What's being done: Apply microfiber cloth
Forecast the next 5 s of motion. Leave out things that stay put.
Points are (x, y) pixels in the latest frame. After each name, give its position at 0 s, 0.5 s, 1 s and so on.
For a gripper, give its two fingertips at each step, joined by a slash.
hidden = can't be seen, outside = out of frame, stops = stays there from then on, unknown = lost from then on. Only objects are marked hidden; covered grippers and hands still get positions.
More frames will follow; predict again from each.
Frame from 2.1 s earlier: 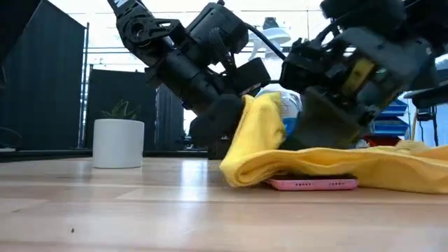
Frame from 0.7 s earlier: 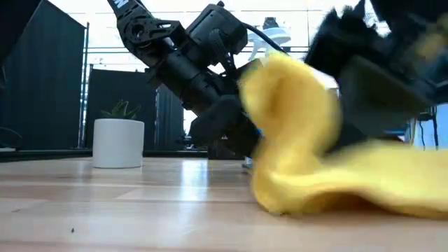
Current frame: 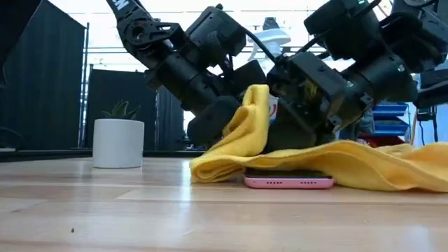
yellow microfiber cloth: (315, 153) (319, 152) (324, 151) (336, 145) (354, 137) (348, 151) (345, 149) (324, 151) (302, 152) (294, 154) (311, 140)
pink smartphone: (288, 178) (290, 178) (292, 178) (294, 178) (293, 178) (283, 177) (267, 176) (261, 176) (256, 175) hidden (267, 176)
right gripper: (262, 158)/(259, 154) (277, 159)/(273, 154) (292, 159)/(288, 154) (310, 149)/(306, 143) (318, 131)/(316, 126) (331, 160)/(328, 155) (357, 166)/(352, 160) (313, 160)/(309, 154) (268, 154)/(266, 149) (241, 157)/(239, 152) (271, 135)/(270, 130)

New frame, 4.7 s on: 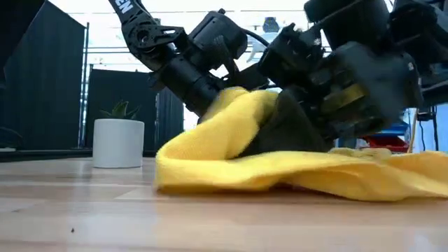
yellow microfiber cloth: (294, 155) (322, 130) (314, 141) (317, 141) (346, 129) (356, 154) (367, 130) (361, 99) (337, 119) (310, 136) (300, 142)
pink smartphone: hidden (267, 176) hidden hidden (260, 174) (274, 175) (295, 176) (295, 176) (295, 176) (294, 176) (288, 176)
left gripper: (280, 167)/(277, 165) (280, 167)/(277, 165) (280, 167)/(277, 165) (277, 154)/(275, 151) (248, 138)/(248, 134) (237, 165)/(241, 160) (267, 132)/(271, 127) (262, 112)/(265, 107) (259, 146)/(262, 143) (258, 167)/(260, 164) (258, 167)/(261, 164)
right gripper: (234, 161)/(233, 155) (295, 118)/(294, 113) (314, 151)/(312, 145) (335, 155)/(332, 149) (347, 119)/(345, 113) (330, 156)/(327, 151) (339, 112)/(337, 106) (358, 65)/(356, 60) (330, 95)/(328, 90) (294, 126)/(291, 121) (273, 140)/(270, 135)

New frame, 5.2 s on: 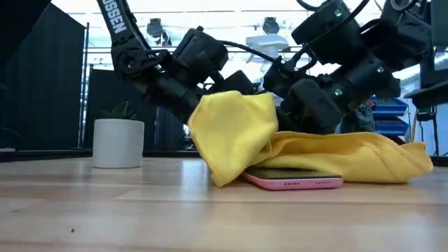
yellow microfiber cloth: (302, 143) (326, 150) (296, 143) (294, 146) (364, 162) (382, 106) (384, 118) (390, 129) (396, 140) (402, 150) (405, 152)
pink smartphone: (286, 176) (323, 178) (315, 178) (317, 178) (322, 176) (321, 175) (314, 176) stops
left gripper: (259, 167)/(261, 165) (265, 167)/(267, 164) (267, 167)/(269, 164) (269, 167)/(271, 164) (274, 166)/(277, 162) (274, 165)/(279, 160) (257, 110)/(261, 106) (254, 113)/(258, 109) (251, 116)/(256, 112) (249, 120)/(253, 115) (258, 165)/(264, 159)
right gripper: (272, 141)/(269, 137) (315, 146)/(311, 140) (288, 147)/(286, 142) (295, 152)/(292, 147) (336, 147)/(333, 141) (406, 72)/(402, 67) (377, 88)/(374, 84) (368, 96)/(369, 92) (358, 104)/(364, 100) (348, 112)/(358, 108) (340, 153)/(349, 148)

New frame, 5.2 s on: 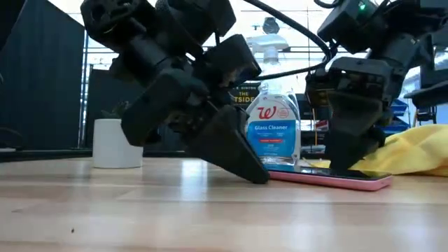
pink smartphone: (313, 176) (319, 169) (325, 159) (325, 141) (314, 122) (307, 138) (301, 154) (296, 168) stops
left gripper: (262, 183)/(268, 176) (267, 181)/(273, 174) (269, 180)/(276, 172) (261, 172)/(267, 166) (237, 144)/(243, 139) (232, 150)/(238, 145) (228, 155)/(233, 150) (224, 160)/(229, 155) (224, 159)/(229, 154) (225, 154)/(230, 150) (220, 161)/(230, 152)
right gripper: (337, 170)/(346, 165) (323, 157)/(333, 160) (313, 146)/(324, 155) (321, 138)/(331, 141) (332, 114)/(324, 115) (325, 133)/(314, 130) (317, 153)/(303, 146) (315, 165)/(298, 158) (316, 131)/(307, 127) (321, 111)/(321, 106) (358, 146)/(343, 146)

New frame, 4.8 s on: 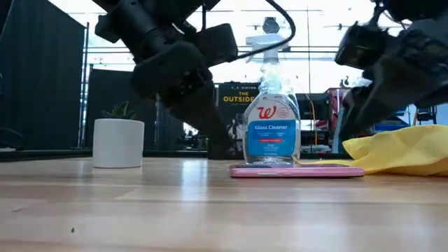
pink smartphone: (297, 171) (296, 170) (291, 169) (294, 166) (299, 152) (300, 124) (300, 93) (300, 62) (301, 62) (303, 59) hidden
left gripper: (225, 148)/(232, 143) (217, 175)/(230, 159) (230, 176)/(244, 159) (236, 172)/(244, 154) (248, 149)/(251, 127) (259, 120)/(241, 107) (270, 91)/(227, 89) (281, 61)/(214, 71) (283, 58)/(214, 75) (246, 19)/(190, 38) (205, 17)/(183, 22)
right gripper: (346, 138)/(340, 136) (368, 159)/(344, 159) (360, 175)/(336, 166) (356, 173)/(333, 164) (345, 167)/(324, 158) (339, 141)/(329, 137) (334, 111)/(337, 112) (329, 81)/(344, 87) (321, 77)/(339, 95) (326, 77)/(352, 91) (329, 47)/(344, 52)

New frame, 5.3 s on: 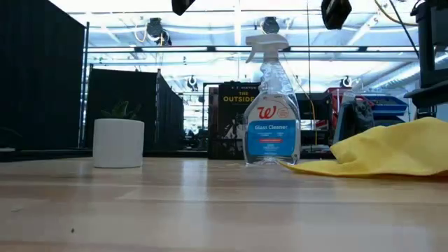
pink smartphone: hidden hidden hidden hidden hidden (290, 36) (275, 23) (262, 2) hidden hidden hidden
right gripper: (330, 29)/(339, 28) (328, 35)/(336, 34) (328, 33)/(336, 32) (328, 27)/(336, 26) (319, 19)/(335, 34) (311, 45)/(323, 57) outside outside (292, 12)/(298, 10) (290, 14)/(297, 11) outside

